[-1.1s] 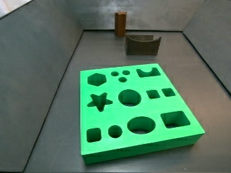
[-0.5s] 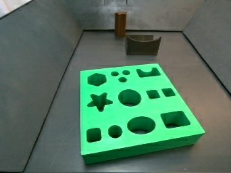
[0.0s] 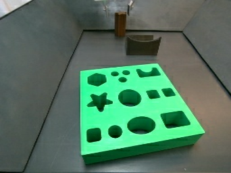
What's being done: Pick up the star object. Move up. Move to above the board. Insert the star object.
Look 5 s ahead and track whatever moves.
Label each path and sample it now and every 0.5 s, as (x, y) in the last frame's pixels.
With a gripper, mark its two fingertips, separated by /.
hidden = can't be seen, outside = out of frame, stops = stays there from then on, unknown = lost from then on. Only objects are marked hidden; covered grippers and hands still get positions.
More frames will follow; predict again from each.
brown star-shaped peg: (121, 24) (118, 23) (117, 24) (116, 21) (116, 10) (112, 2) hidden hidden hidden hidden hidden
gripper: (128, 15)/(110, 17) (124, 18)/(116, 19) (123, 18)/(115, 19) (122, 16)/(115, 17) (122, 4)/(114, 4) outside outside outside outside outside outside

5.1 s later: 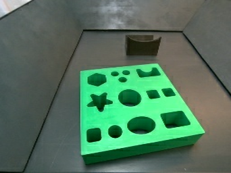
brown star-shaped peg: hidden hidden (110, 0) (107, 15) (108, 42) (106, 64) (102, 75) (99, 80) (97, 84) hidden hidden
gripper: outside outside outside outside (117, 37)/(97, 35) (111, 62)/(92, 58) (107, 74)/(90, 69) (102, 80)/(86, 74) (101, 82)/(84, 77) (103, 83)/(87, 78) (104, 92)/(88, 86)

